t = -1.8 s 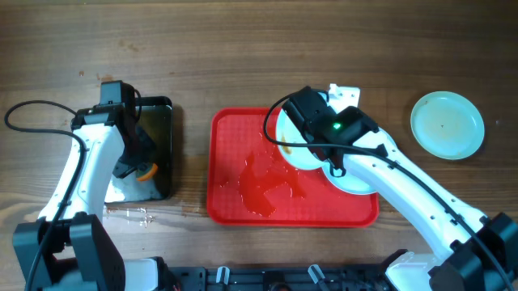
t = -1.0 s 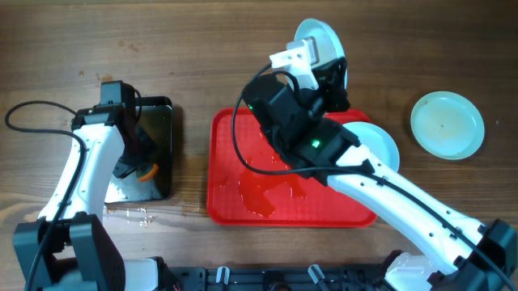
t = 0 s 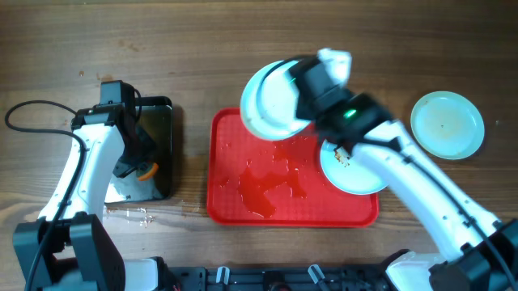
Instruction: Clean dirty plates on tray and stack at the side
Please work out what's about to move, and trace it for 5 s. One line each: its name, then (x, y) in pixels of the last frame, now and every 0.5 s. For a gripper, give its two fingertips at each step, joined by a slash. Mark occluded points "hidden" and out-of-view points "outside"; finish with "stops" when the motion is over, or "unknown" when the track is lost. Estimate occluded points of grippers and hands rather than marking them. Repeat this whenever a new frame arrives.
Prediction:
light blue plate: (278, 100) (357, 110) (436, 119) (451, 122) stops
light blue plate: (359, 158) (359, 158) (359, 158) (359, 158) (359, 158) (359, 158) (359, 158) (359, 156) (357, 151) (374, 159) (361, 162)
orange and green sponge: (146, 169) (146, 169) (146, 169) (149, 170) (154, 171) (157, 168) (157, 162) stops
robot's left gripper: (136, 161)/(137, 161) (136, 161)/(137, 161) (136, 161)/(137, 161) (137, 162)/(137, 162) (139, 160)/(139, 160) (151, 161)/(151, 161) (150, 153)/(151, 153) stops
robot's right gripper: (321, 95)/(321, 95) (456, 110)/(456, 110) (470, 145)/(470, 145) (464, 127)/(479, 162) (371, 113)/(397, 136) (338, 139)/(367, 152) (380, 136)/(408, 161) (380, 161)/(404, 184) (387, 166)/(391, 170) (383, 171)/(384, 171) (383, 168)/(398, 185)

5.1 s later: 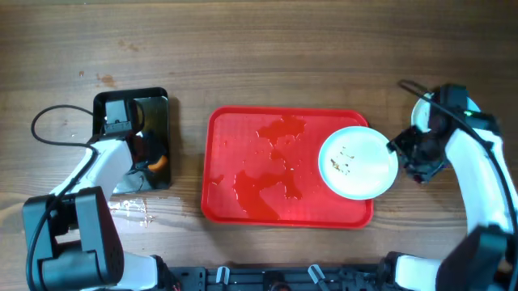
light blue plate: (358, 162) (358, 162) (348, 163) (332, 163) (330, 163) (326, 163) (319, 163) stops
orange and green sponge: (157, 162) (157, 162) (157, 162) (157, 162) (157, 162) (157, 162) (156, 165) (154, 171) (144, 160) (145, 164) (174, 126)
robot's left gripper: (151, 153)/(151, 153) (151, 153)/(151, 153) (151, 153)/(151, 153) (151, 153)/(151, 153) (151, 153)/(151, 153) (151, 153)/(151, 153) (151, 153)/(151, 153) (146, 163)/(146, 163) (132, 148)/(132, 148) (138, 155)/(138, 155) (169, 124)/(169, 124)
robot's right gripper: (391, 153)/(407, 172) (418, 178)/(424, 192) (396, 160)/(401, 170) (345, 139)/(358, 151) (349, 164)/(371, 179) (344, 186)/(352, 193) (346, 187)/(346, 187) stops

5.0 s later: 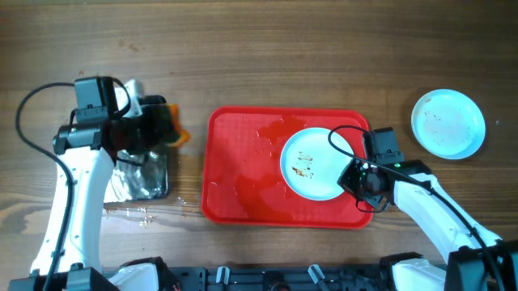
orange and green sponge: (174, 126) (221, 140) (267, 153) (300, 161) (318, 159) (325, 158) (312, 152) (303, 146) (315, 160) (315, 179) (284, 154)
robot's left gripper: (169, 124)/(169, 124) (283, 141)/(283, 141) (333, 174)/(333, 174) (295, 159)/(295, 159) (337, 163)/(337, 163) (339, 161)/(339, 161) (287, 151)/(287, 151) (287, 147)/(287, 147) (323, 158)/(324, 158) (328, 183)/(328, 183) (286, 154)/(286, 154)

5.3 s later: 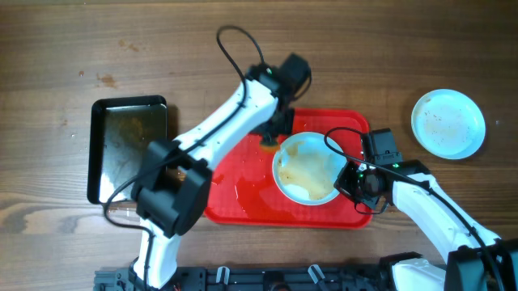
light blue plate: (310, 168) (322, 142) (359, 120) (345, 125) (354, 92) (331, 116) (326, 134) (377, 115) (440, 120) (452, 119) (448, 121)
orange and green sponge: (270, 141) (215, 113) (201, 131) (182, 132) (179, 129) (171, 128) stops
robot's left gripper: (274, 132)/(274, 132) (212, 101)/(212, 101) (199, 122)/(199, 122) (175, 123)/(176, 123) (176, 123)/(176, 123) (163, 120)/(163, 120) stops
robot's right gripper: (340, 189)/(340, 189) (356, 159)/(356, 159) (397, 134)/(398, 134) (376, 128)/(377, 128) (396, 104)/(396, 104) (346, 114)/(347, 114) (345, 130)/(345, 130) (407, 126)/(407, 126) (490, 148)/(490, 148) (480, 144)/(481, 144) (462, 129)/(477, 153)

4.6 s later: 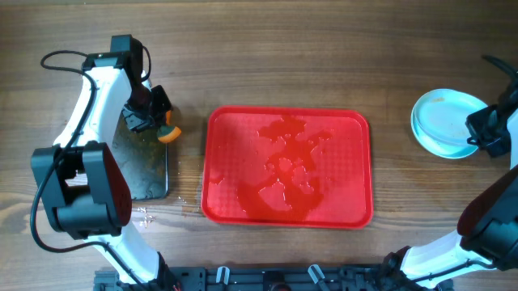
orange and green sponge: (168, 129) (168, 129) (132, 140) (118, 164) stops
robot's left gripper: (163, 122)/(163, 122) (163, 122)/(163, 122) (123, 131)/(123, 131) (102, 155)/(121, 140) (108, 132)/(147, 113) (92, 133)/(150, 128) (57, 173)/(120, 162) (61, 180)/(123, 169) stops
robot's right gripper: (482, 141)/(482, 142) (455, 125)/(473, 152) (419, 89)/(453, 120) (361, 117)/(404, 137) (360, 102)/(406, 110) (374, 113)/(429, 100) (366, 113)/(419, 100) (360, 117)/(409, 106) (356, 115)/(405, 104) (354, 111)/(402, 101) (354, 108)/(402, 98)

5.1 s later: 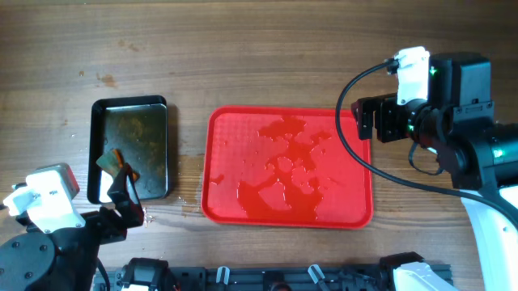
robot's left gripper: (62, 182)/(124, 170) (62, 182)/(124, 170) (62, 182)/(124, 170) (62, 182)/(124, 170) (62, 182)/(124, 171) (62, 182)/(124, 171) (62, 182)/(124, 171) (62, 182)/(124, 171) (62, 182)/(124, 171) (62, 182)/(124, 171) (38, 140)/(105, 129)
robot's right gripper: (353, 108)/(402, 98) (346, 101)/(393, 94) (367, 83)/(421, 72) (466, 190)/outside (407, 141)/(455, 139) (402, 140)/(444, 137) (384, 142)/(415, 149) (372, 147)/(415, 148) (368, 150)/(415, 146) stops

